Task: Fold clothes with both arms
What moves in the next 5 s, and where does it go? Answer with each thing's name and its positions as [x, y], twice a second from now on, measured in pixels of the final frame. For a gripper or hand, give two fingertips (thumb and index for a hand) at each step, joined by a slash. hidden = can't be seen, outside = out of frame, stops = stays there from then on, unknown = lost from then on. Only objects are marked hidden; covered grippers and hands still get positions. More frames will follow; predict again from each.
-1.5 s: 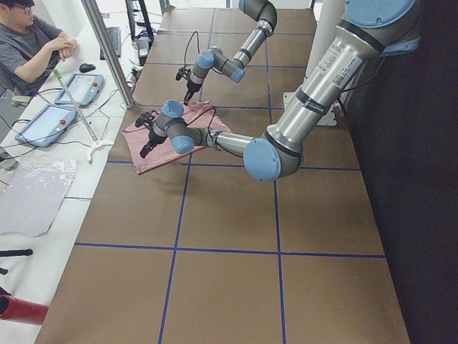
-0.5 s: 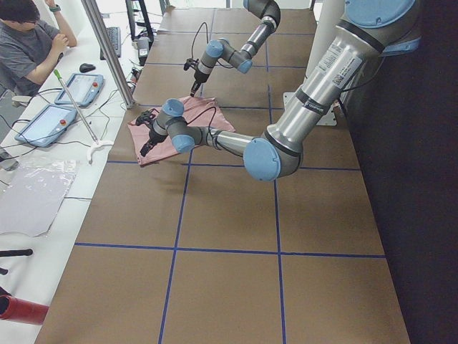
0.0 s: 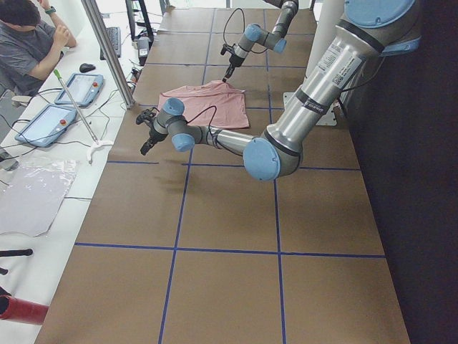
human hand on the left: [62, 27]/[68, 31] [59, 29]/[65, 32] [57, 30]/[63, 33] [48, 30]/[52, 32] [22, 25]/[19, 23] [10, 24]/[4, 21] stops
human hand on the right: [40, 4]/[35, 0] [39, 4]/[35, 0] [39, 4]/[34, 0] [39, 11]/[35, 10] [46, 38]/[43, 47] [44, 44]/[42, 55] [38, 34]/[34, 44] [37, 30]/[32, 39] [37, 29]/[33, 37] stops
robot's left gripper: [144, 154]/[155, 144] [144, 153]/[155, 143] [157, 141]/[166, 129] [204, 122]/[208, 107] [245, 119]/[245, 105] [254, 125]/[252, 118] [254, 125]/[252, 118] [253, 127]/[251, 120] [252, 127]/[250, 121] [251, 124]/[251, 124] [249, 123]/[249, 123]
robot's right gripper: [221, 84]/[221, 84] [232, 82]/[233, 81] [234, 80]/[234, 74] [237, 72]/[237, 66] [236, 71]/[237, 65] [236, 71]/[237, 65] [236, 71]/[237, 65] [236, 71]/[236, 66] [236, 72]/[236, 66] [236, 72]/[236, 66] [235, 79]/[238, 73]

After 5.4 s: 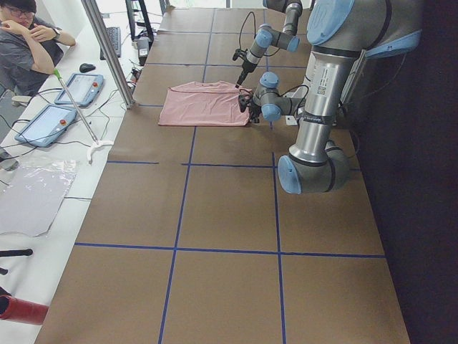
human hand on the left: [9, 26]/[2, 23] [32, 28]/[31, 28] [55, 31]/[61, 33] [57, 29]/[64, 31] [54, 27]/[61, 28] [51, 24]/[57, 25] stops
human hand on the right: [34, 27]/[29, 34] [41, 27]/[36, 35] [47, 28]/[44, 36] [49, 26]/[46, 35] [50, 23]/[47, 33] [51, 21]/[48, 31] [51, 20]/[48, 30] stops

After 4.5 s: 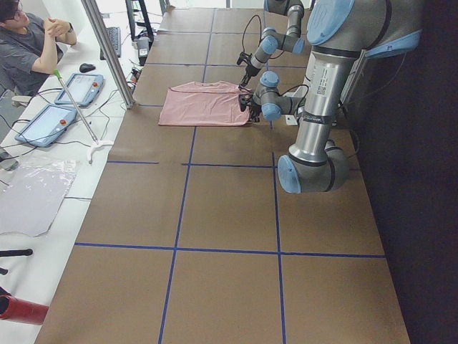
pink shirt: [206, 105] [206, 105] [206, 105] [206, 105] [207, 105] [213, 102] [219, 101] [225, 102] [228, 102] [226, 102] [225, 102]
human hand on the right: [51, 19]/[47, 29] [50, 19]/[46, 28] [50, 18]/[45, 28] [49, 18]/[44, 27] [49, 18]/[44, 27] [49, 18]/[44, 27] [48, 18]/[43, 26] [48, 17]/[43, 26] [47, 17]/[42, 24] [47, 15]/[42, 20] [47, 14]/[42, 17]
robot's left gripper: [250, 121]/[250, 121] [250, 121]/[250, 121] [250, 121]/[250, 121] [250, 121]/[250, 121] [250, 121]/[250, 121] [251, 113]/[251, 113] [264, 88]/[264, 88] [260, 88]/[260, 88] [236, 99]/[236, 98] [222, 104]/[222, 103] [216, 110]/[216, 110]
robot's right gripper: [240, 89]/[241, 87] [241, 92]/[243, 85] [241, 93]/[243, 86] [241, 93]/[243, 88] [242, 91]/[242, 91] [241, 87]/[242, 86] [254, 62]/[254, 62] [253, 65]/[253, 64] [235, 74]/[236, 73] [220, 83]/[220, 82] [215, 86]/[216, 85]

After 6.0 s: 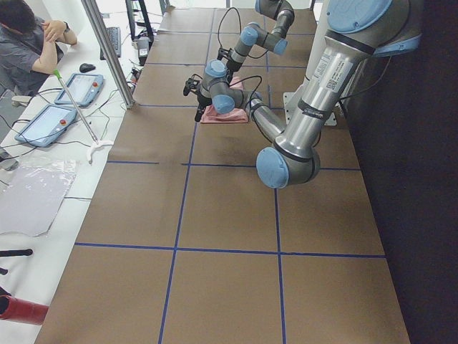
human hand on the left: [49, 24]/[56, 23] [48, 27]/[55, 26] [48, 25]/[55, 26] [47, 23]/[55, 25] [48, 23]/[56, 25] [48, 24]/[56, 26] [50, 24]/[58, 27] [51, 24]/[59, 28] [53, 26]/[61, 30] [55, 28]/[62, 32] [56, 31]/[63, 35]
human hand on the right: [47, 21]/[42, 29] [47, 26]/[44, 37] [48, 29]/[46, 41] [48, 30]/[46, 42] [48, 31]/[46, 42] [49, 32]/[46, 44] [50, 36]/[48, 48] [52, 40]/[49, 53] [51, 42]/[49, 55] stops
robot's left gripper: [197, 121]/[203, 108] [197, 123]/[202, 109] [197, 123]/[203, 109] [198, 122]/[203, 109] [198, 122]/[203, 109] [198, 123]/[203, 109] [198, 122]/[203, 109] [198, 122]/[203, 108] [182, 129]/[192, 116] [151, 156]/[169, 145] [156, 202]/[173, 186]
robot's right gripper: [224, 90]/[225, 80] [229, 96]/[228, 85] [219, 96]/[218, 84] [197, 91]/[198, 78] [204, 87]/[205, 75] [225, 90]/[225, 78] [228, 93]/[228, 81] [220, 85]/[220, 74] [204, 53]/[203, 44] [204, 21]/[201, 13] [220, 15]/[218, 7]

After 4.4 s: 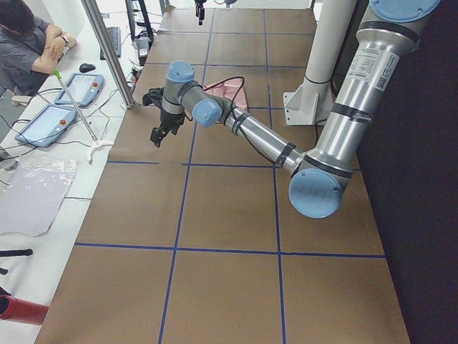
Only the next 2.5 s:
human hand on the left: [55, 28]/[62, 32] [56, 29]/[64, 33] [54, 45]/[61, 49] [52, 49]/[60, 52] stops
robot's left gripper: [157, 148]/[172, 136] [154, 193]/[172, 178] [183, 225]/[194, 202] [208, 245]/[214, 219] [209, 249]/[215, 223] [209, 249]/[215, 223]
robot's right gripper: [201, 26]/[199, 19] [217, 14]/[215, 7] [225, 11]/[225, 5] [232, 10]/[233, 5] [234, 11]/[234, 5] [235, 13]/[236, 7]

